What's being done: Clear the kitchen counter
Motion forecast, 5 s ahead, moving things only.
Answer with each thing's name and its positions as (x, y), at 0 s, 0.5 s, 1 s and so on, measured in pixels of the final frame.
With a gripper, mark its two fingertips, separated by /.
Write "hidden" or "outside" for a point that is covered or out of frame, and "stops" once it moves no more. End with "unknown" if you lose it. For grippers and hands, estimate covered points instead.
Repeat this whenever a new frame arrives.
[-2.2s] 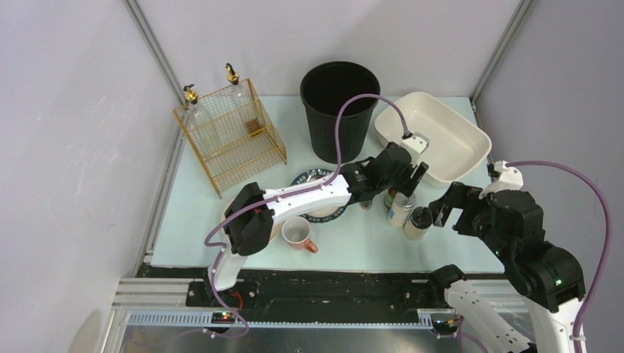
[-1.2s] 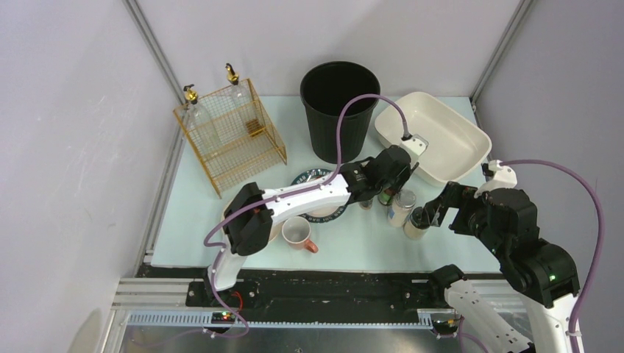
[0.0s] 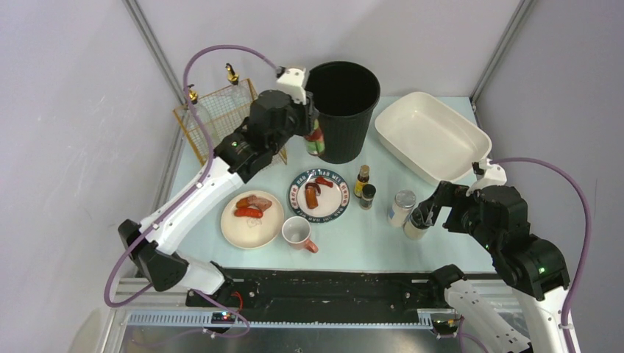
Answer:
sauce bottle with yellow cap and green label: (313, 135) (263, 122) hidden hidden hidden hidden hidden (248, 132) stops
robot's left gripper: (306, 108)/(316, 110) (250, 94)/(261, 94) (238, 87)/(247, 85) (244, 88)/(253, 87) (247, 110)/(256, 109) (247, 115)/(255, 113) (235, 119)/(261, 112) (240, 117)/(269, 112) (295, 136)/(322, 143) (329, 161)/(355, 175) (291, 171)/(319, 182)
robot's right gripper: (421, 203)/(452, 207) (417, 203)/(448, 206) (415, 204)/(445, 208) (413, 205)/(443, 209) (409, 205)/(439, 209) (408, 205)/(437, 209) (406, 206)/(435, 210) (406, 208)/(435, 210) (410, 211)/(439, 215) (403, 201)/(433, 205) (395, 190)/(425, 193)

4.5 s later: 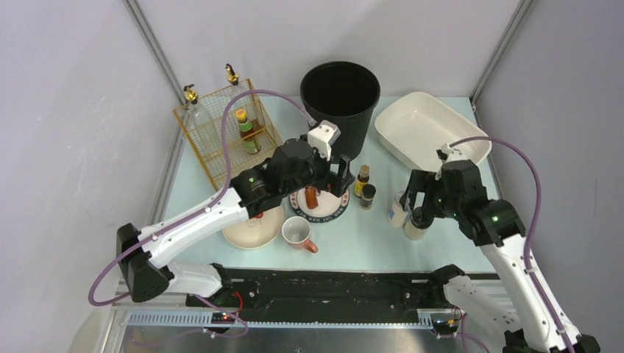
tall jar with silver lid and blue label: (401, 209) (401, 209) (401, 209) (399, 209) (396, 214) (376, 206) (343, 203) (314, 205) (306, 208) stops
robot's left gripper: (328, 162)/(353, 176) (289, 171)/(316, 182) (269, 179)/(296, 189) (258, 183)/(284, 194) (254, 187)/(280, 198) (273, 192)/(296, 208) (297, 192)/(314, 215) (299, 186)/(316, 210) (300, 179)/(318, 202) (311, 186)/(321, 200) (313, 183)/(324, 198)
robot's right gripper: (402, 200)/(432, 203) (395, 190)/(424, 193) (390, 192)/(418, 195) (389, 199)/(410, 200) (389, 204)/(408, 206) (374, 199)/(394, 197) (342, 189)/(361, 182) (310, 190)/(327, 181) (300, 194)/(317, 186) (298, 194)/(315, 185) (304, 189)/(321, 181)

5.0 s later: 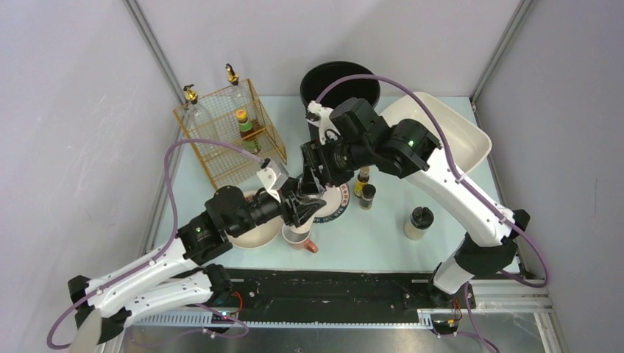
tall jar with silver lid and blue label: (306, 209) (297, 198) (279, 173) (257, 147) hidden hidden hidden hidden hidden hidden hidden
robot's left gripper: (313, 184)/(324, 199) (303, 177)/(317, 189) (276, 149)/(295, 154) (242, 124)/(262, 122) (222, 113)/(241, 110) (206, 111)/(224, 105) (203, 112)/(220, 105) (203, 110)/(220, 102) (200, 111)/(216, 103) (190, 111)/(207, 103) (191, 113)/(207, 105)
robot's right gripper: (304, 190)/(320, 181) (364, 159)/(385, 154) (370, 180)/(392, 176) (384, 197)/(405, 190) (387, 204)/(408, 196) (384, 206)/(404, 197) (381, 210)/(402, 200) (374, 210)/(394, 200) (372, 210)/(392, 200) (371, 212)/(390, 202) (366, 210)/(385, 201)

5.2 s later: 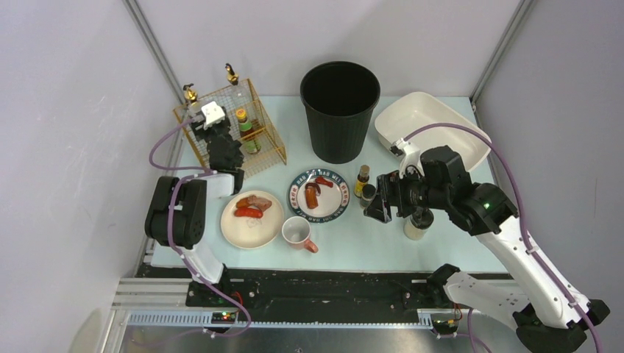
short jar with black lid: (418, 223) (418, 223) (418, 223) (418, 223) (418, 223) (418, 223) (418, 223) (418, 223) (418, 223) (418, 223) (402, 225)
robot's left gripper: (192, 114)/(207, 106) (198, 121)/(218, 112) (205, 120)/(229, 111) (209, 108)/(240, 99) (231, 112)/(263, 110) (270, 151)/(296, 152) (271, 178)/(295, 180) (267, 186)/(291, 189) stops
robot's right gripper: (365, 211)/(384, 202) (367, 214)/(385, 204) (373, 217)/(391, 206) (373, 218)/(392, 208) (376, 210)/(399, 206) (376, 200)/(401, 200) (403, 189)/(431, 197) (412, 203)/(441, 214) (409, 221)/(436, 232) (410, 212)/(433, 223) (399, 219)/(418, 224)

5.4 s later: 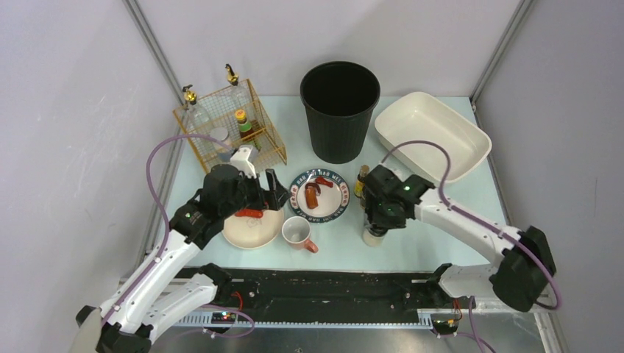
short jar with black lid: (374, 230) (347, 232) (335, 233) (335, 233) (335, 233) (335, 233) (335, 233) (335, 232) (331, 215) (305, 177) (265, 145)
robot's left gripper: (266, 191)/(290, 193) (263, 195)/(287, 197) (268, 191)/(291, 193) (301, 194)/(327, 204) (323, 210)/(347, 225) (327, 219)/(345, 231) (334, 219)/(343, 224) (337, 220)/(337, 220) (330, 211)/(330, 211) (308, 165)/(308, 165) (263, 131)/(263, 131)
robot's right gripper: (368, 225)/(388, 226) (328, 227)/(350, 224) (330, 219)/(357, 214) (377, 207)/(407, 207) (396, 218)/(424, 222) (394, 220)/(422, 224) (395, 221)/(422, 224) (394, 224)/(422, 227) (394, 224)/(421, 227) stops

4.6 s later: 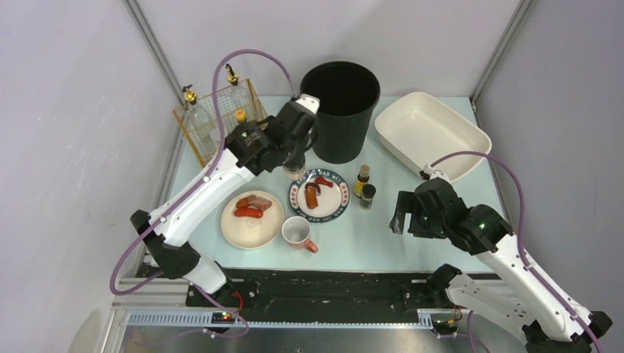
short jar with black lid: (294, 164) (253, 138) (236, 122) (226, 123) (232, 118) (241, 116) (239, 126) (237, 136) (237, 145) stops
robot's left gripper: (293, 152)/(294, 152) (250, 122)/(250, 122) (232, 103)/(232, 103) (222, 104)/(222, 104) (229, 99)/(229, 99) (239, 95)/(239, 95) (239, 112)/(239, 112) (236, 120)/(237, 120) (239, 129)/(239, 129) (232, 137)/(249, 136) (232, 118)/(255, 114)
robot's right gripper: (392, 224)/(419, 227) (388, 224)/(415, 227) (384, 228)/(410, 230) (378, 228)/(404, 230) (376, 230)/(402, 232) (373, 231)/(399, 233) (372, 232)/(397, 234) stops

